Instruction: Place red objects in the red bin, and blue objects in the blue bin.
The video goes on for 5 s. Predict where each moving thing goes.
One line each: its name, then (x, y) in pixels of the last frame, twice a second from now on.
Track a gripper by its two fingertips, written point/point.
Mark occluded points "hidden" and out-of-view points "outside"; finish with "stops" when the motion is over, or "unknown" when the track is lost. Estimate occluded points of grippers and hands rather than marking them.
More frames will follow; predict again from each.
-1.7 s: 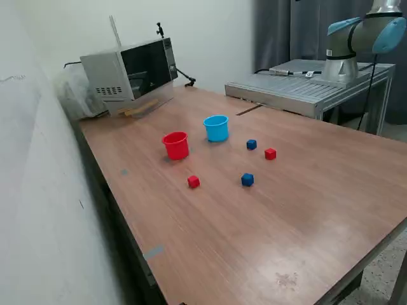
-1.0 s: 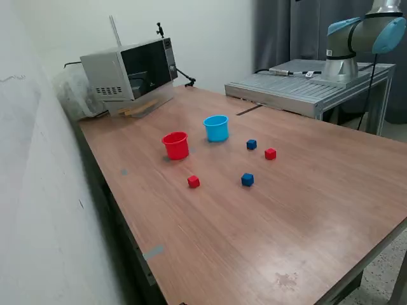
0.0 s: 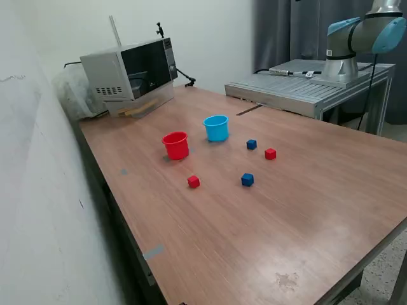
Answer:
gripper: (300, 0)/outside (300, 0)/outside (300, 0)/outside (300, 0)/outside (300, 0)/outside (300, 0)/outside (300, 0)/outside outside (277, 12)/(306, 6) (263, 82)/(287, 82) (251, 111)/(270, 114)

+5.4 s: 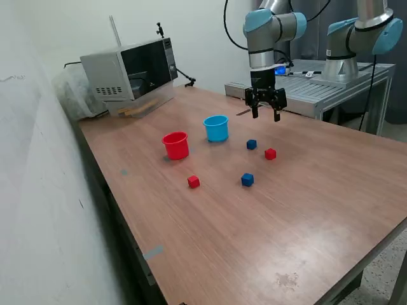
gripper: (257, 118)/(277, 121) (257, 124)/(278, 128) (250, 129)/(271, 133) (246, 133)/(267, 138) (241, 134)/(261, 139) (240, 136)/(259, 141) (240, 136)/(259, 141) (240, 136)/(260, 141) (241, 136)/(261, 141) (244, 136)/(264, 141) (245, 137)/(266, 142)

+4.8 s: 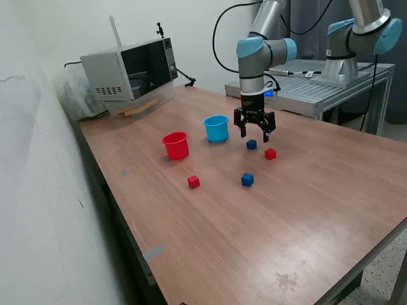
blue cube: (252, 144) (253, 145) (254, 145) (254, 144) (248, 118) (224, 104) (215, 105) (217, 109) hidden hidden hidden
gripper: (245, 137)/(265, 141) (245, 138)/(266, 143) (256, 146)/(256, 146) (255, 144)/(255, 144) (248, 118)/(248, 118) (224, 105)/(224, 105) (215, 107)/(215, 107) (218, 111)/(218, 111) (210, 106)/(223, 110) (214, 103)/(228, 107) (255, 83)/(281, 84)

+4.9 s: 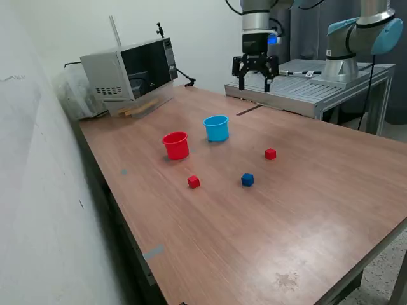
blue cube: (247, 180) (247, 180) (247, 180) (247, 180) (247, 180) (247, 180) (247, 180) (245, 175) (242, 168) (237, 158) (226, 133)
gripper: (245, 89)/(269, 90) (286, 66)/(319, 65) (285, 82)/(323, 83) (269, 141)/(303, 148) (251, 168)/(280, 178) (231, 169)/(255, 180) (231, 171)/(256, 182) (235, 174)/(262, 183) (246, 182)/(246, 182) (236, 158)/(236, 158) (210, 119)/(210, 119)

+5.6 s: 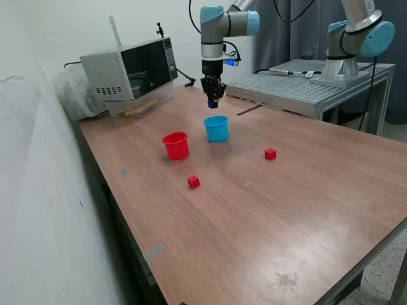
gripper: (213, 107)/(213, 107) (218, 106)/(218, 106) (218, 106)/(218, 106) (214, 102)/(223, 106) (213, 98)/(227, 104) (228, 73)/(247, 77) (261, 52)/(286, 53) (281, 70)/(308, 72) (278, 104)/(302, 110) (268, 131)/(290, 139) (259, 141)/(279, 150)

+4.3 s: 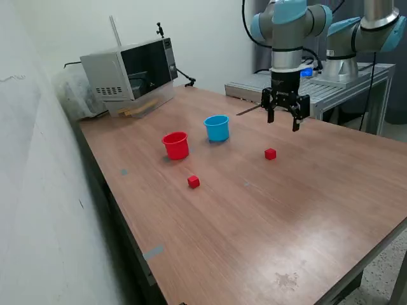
red cube: (270, 154) (270, 154) (270, 154) (270, 154) (270, 154) (271, 154) (272, 154) (261, 131) (230, 99) (191, 94) (177, 109)
gripper: (272, 122)/(295, 130) (262, 138)/(283, 147) (256, 142)/(275, 151) (259, 143)/(277, 152) (263, 144)/(282, 153) (273, 152)/(273, 152) (274, 153)/(274, 153) (267, 129)/(267, 129) (232, 93)/(232, 93) (188, 92)/(188, 92) (179, 109)/(179, 109)

